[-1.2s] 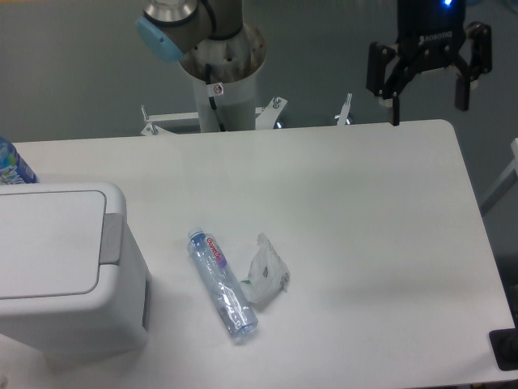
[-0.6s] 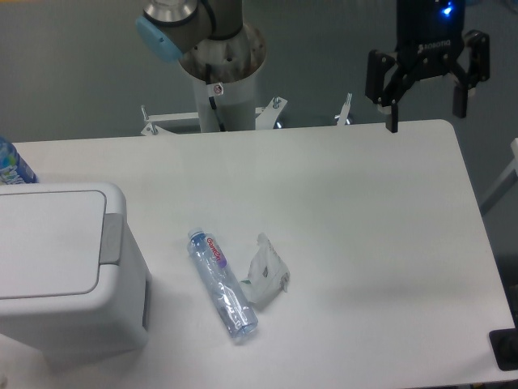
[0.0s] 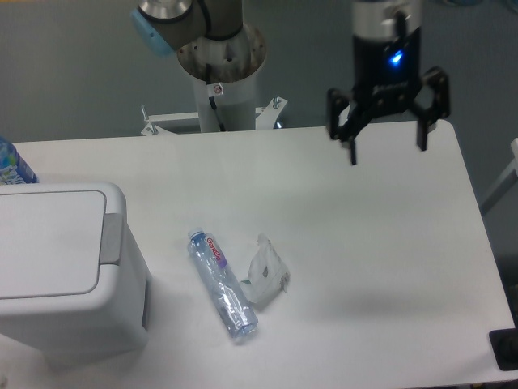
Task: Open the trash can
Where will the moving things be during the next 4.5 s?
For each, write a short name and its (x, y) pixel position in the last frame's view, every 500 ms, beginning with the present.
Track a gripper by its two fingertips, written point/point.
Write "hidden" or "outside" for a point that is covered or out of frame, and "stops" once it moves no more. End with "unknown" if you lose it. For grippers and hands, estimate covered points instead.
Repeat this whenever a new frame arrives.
gripper: (421, 149)/(357, 162) (364, 198)/(302, 212) (291, 222)/(230, 236) (241, 227)/(177, 239) (211, 230)/(146, 240) (195, 237)/(131, 245) (188, 239)/(124, 246) (184, 238)/(120, 247) (185, 241)/(121, 249) (194, 239)/(126, 248)

